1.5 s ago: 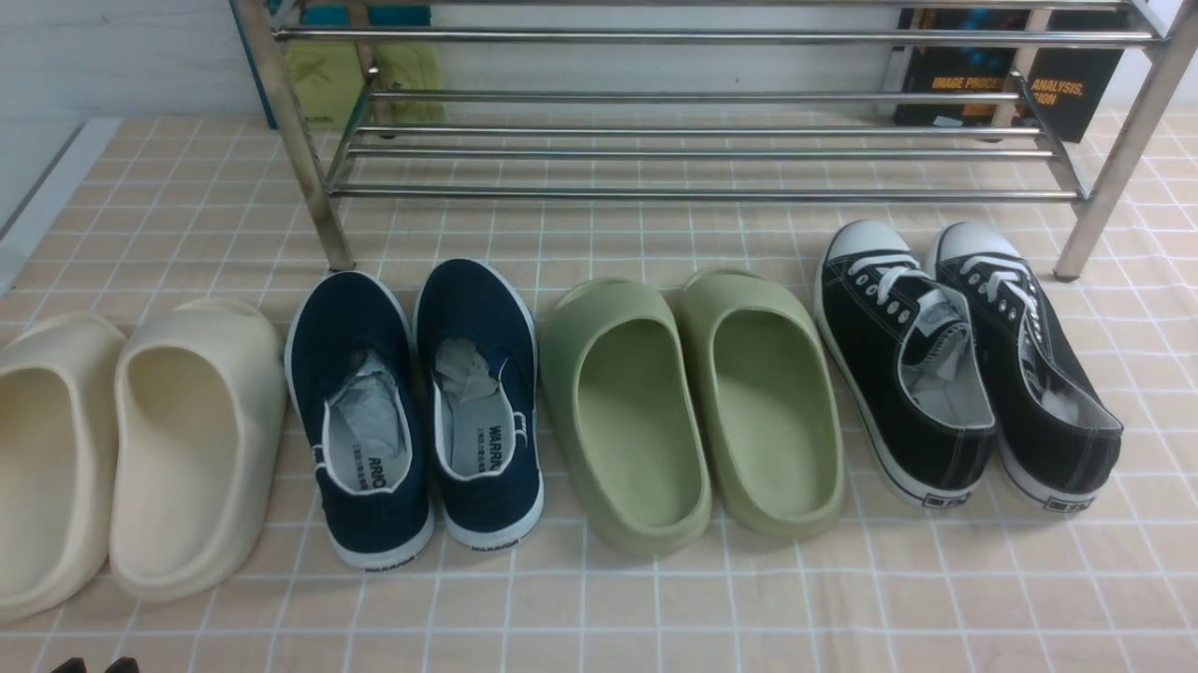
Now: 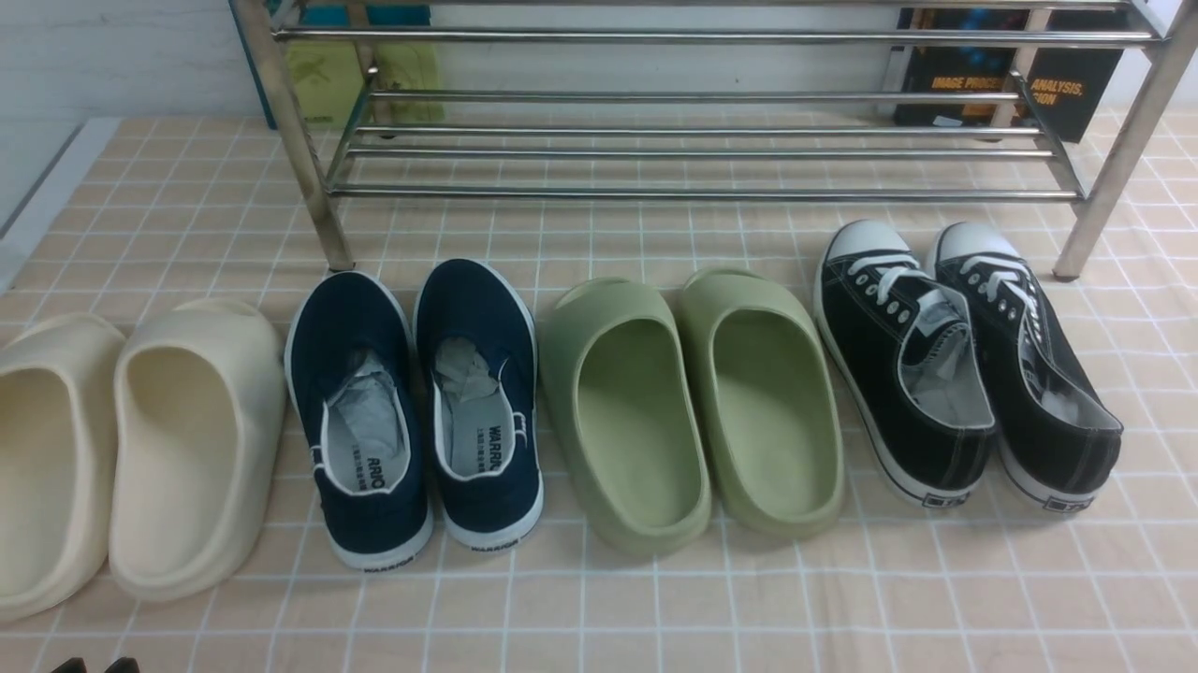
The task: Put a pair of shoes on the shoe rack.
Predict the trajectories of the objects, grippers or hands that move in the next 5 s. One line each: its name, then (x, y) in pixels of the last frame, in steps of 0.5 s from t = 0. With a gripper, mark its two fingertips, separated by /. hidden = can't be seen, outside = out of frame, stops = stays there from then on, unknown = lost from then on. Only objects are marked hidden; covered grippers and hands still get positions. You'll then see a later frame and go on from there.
black lace-up sneaker: (904, 365) (907, 363) (910, 362) (913, 331) (901, 212) (885, 143) (885, 142) (883, 139) stops
robot's right gripper: outside (925, 314)/(946, 309) (875, 413)/(904, 405) (906, 353)/(908, 353) (880, 192)/(882, 192) (846, 148)/(851, 146) (853, 158)/(869, 151) (858, 145)/(860, 144) (851, 81)/(907, 58) (968, 284)/(1030, 263) (986, 413)/(1024, 397)

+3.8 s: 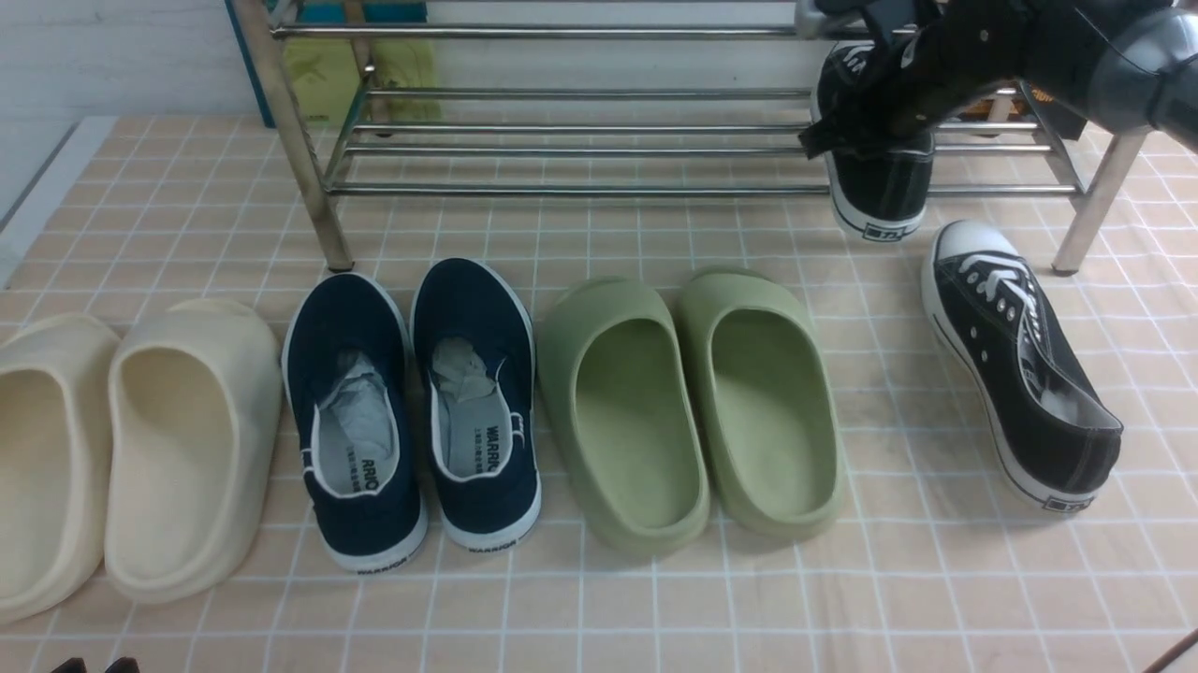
black lace-up sneaker: (1022, 366) (1024, 366) (1026, 365) (1036, 350) (1078, 276) (1079, 194) (1012, 135) (986, 136) (985, 131) (1003, 131) (1015, 126)
robot's right gripper: (839, 144)/(860, 135) (956, 19)/outside (972, 422)/(1025, 400) (1033, 381)/(1035, 380) (1056, 290)/(1057, 290) (1086, 172)/(1089, 171) (1006, 110)/(1008, 109) (980, 139)/(985, 138) (922, 166)/(990, 153) (985, 167)/(989, 167) (1013, 162)/(1016, 161)

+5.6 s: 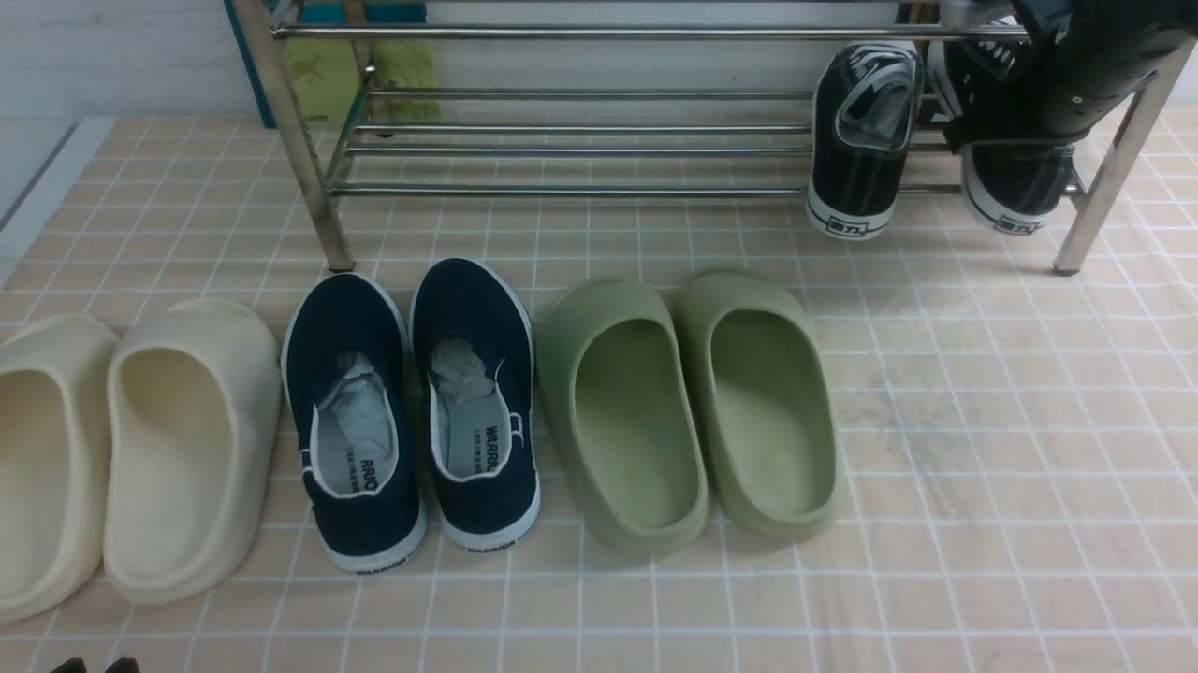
robot's right gripper: (992, 156)/(998, 154) (979, 87)/(1035, 66) (808, 142)/(808, 142) (898, 179)/(898, 178) (941, 39)/(943, 38) outside outside (1188, 575)/(1192, 573) (1177, 655)/(1182, 653) (1190, 670)/(1196, 666) outside

